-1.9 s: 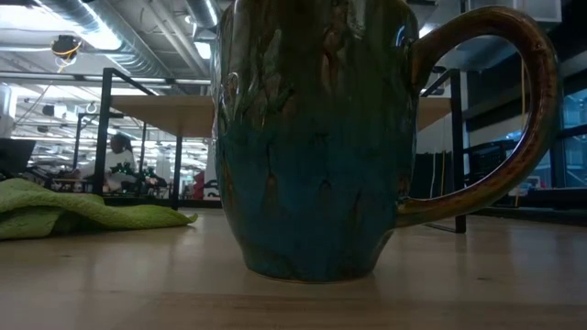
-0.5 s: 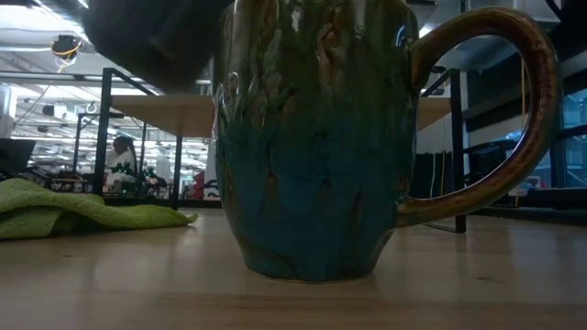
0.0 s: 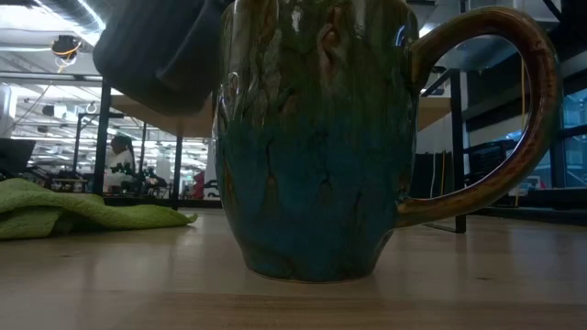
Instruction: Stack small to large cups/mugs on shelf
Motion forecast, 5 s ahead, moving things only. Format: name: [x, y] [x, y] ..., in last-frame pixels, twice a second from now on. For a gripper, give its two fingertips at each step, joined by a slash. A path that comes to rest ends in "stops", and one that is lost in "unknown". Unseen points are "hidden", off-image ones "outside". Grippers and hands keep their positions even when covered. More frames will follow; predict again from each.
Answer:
gray ribbed mug: [167, 44] [158, 59] [192, 24] [213, 4] hidden hidden hidden hidden hidden [561, 165] [564, 165]
robot's right gripper: [215, 57]/[218, 59] [213, 71]/[216, 73] outside/[216, 2] outside outside outside outside outside outside outside outside

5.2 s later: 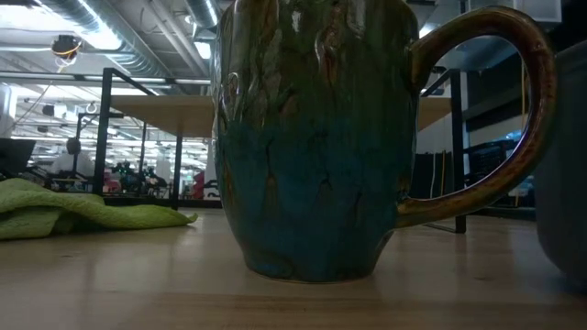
green and teal glazed mug: [335, 130] [335, 130] [335, 130] [335, 130] [335, 130] [345, 131] [346, 132] [321, 114] [320, 43] [309, 25] [302, 25]
robot's left gripper: outside [103, 2]/outside outside outside outside outside stops
robot's right gripper: [583, 5]/outside [386, 7]/[423, 24] [380, 27]/[421, 46] [374, 47]/[418, 66] [370, 74]/[415, 92] [380, 93]/[408, 102] [381, 95]/[399, 101] [365, 91]/[379, 96] [369, 3]/[379, 7] outside outside/[337, 0]

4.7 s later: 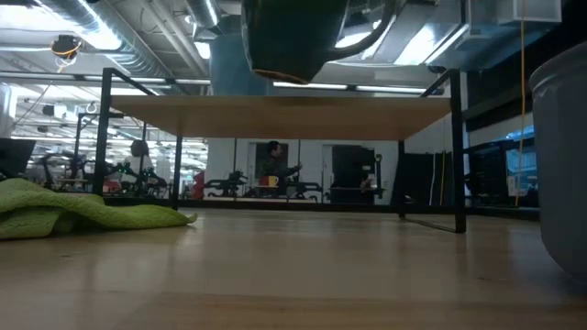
green and teal glazed mug: [303, 25] [301, 26] [302, 33] [305, 30] [327, 19] [345, 27] [362, 39] [374, 45] [377, 42] [376, 43] [378, 47]
robot's right gripper: outside [327, 5]/[334, 8] [327, 13]/[333, 16] [333, 3]/[341, 6] outside [383, 10]/[389, 12] [391, 31]/[397, 33] [393, 31]/[398, 32] [396, 25]/[401, 27] [395, 27]/[401, 29] [393, 32]/[399, 34]

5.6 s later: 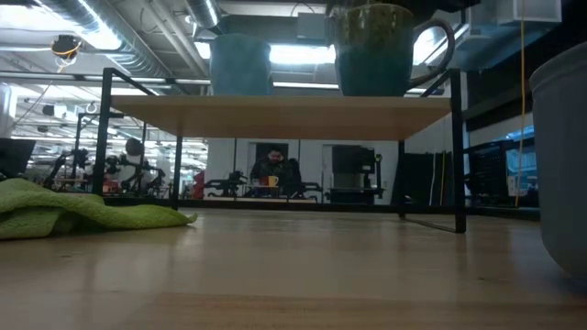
robot's right gripper: [399, 42]/[405, 43] [395, 41]/[404, 43] [387, 33]/[401, 36] [371, 0]/[384, 7] outside outside outside outside outside outside outside

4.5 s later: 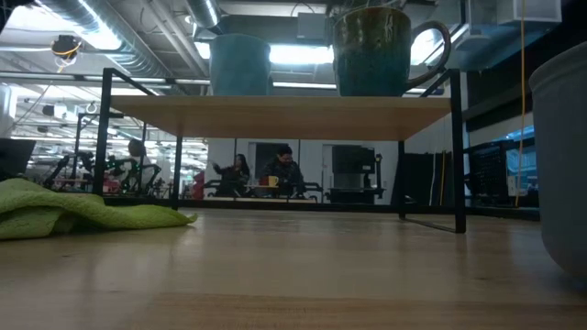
white mug with gray diamond pattern: hidden hidden hidden hidden hidden hidden hidden [94, 73] [156, 75] [147, 79] [142, 92]
robot's left gripper: outside outside outside outside outside outside [53, 47]/[49, 43] [155, 57]/[152, 54] [217, 68]/[215, 66] [200, 62]/[197, 60] [193, 85]/[190, 82]

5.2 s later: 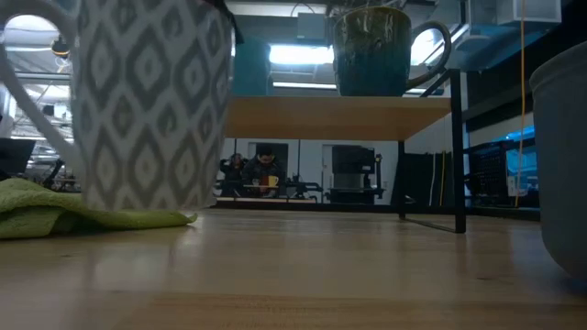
white mug with gray diamond pattern: [141, 100] [157, 97] [163, 104] [170, 101] [168, 134] [166, 136] [165, 137] [165, 142] [169, 144] [173, 146] [176, 147]
robot's left gripper: [201, 82]/[198, 80] [208, 80]/[205, 76] [212, 79]/[207, 74] [214, 101]/[212, 98] [211, 101]/[208, 98] [213, 106]/[211, 103] [214, 111]/[211, 108] [216, 114]/[213, 111] [221, 115]/[217, 112] [225, 115]/[220, 112] [221, 99]/[214, 93]

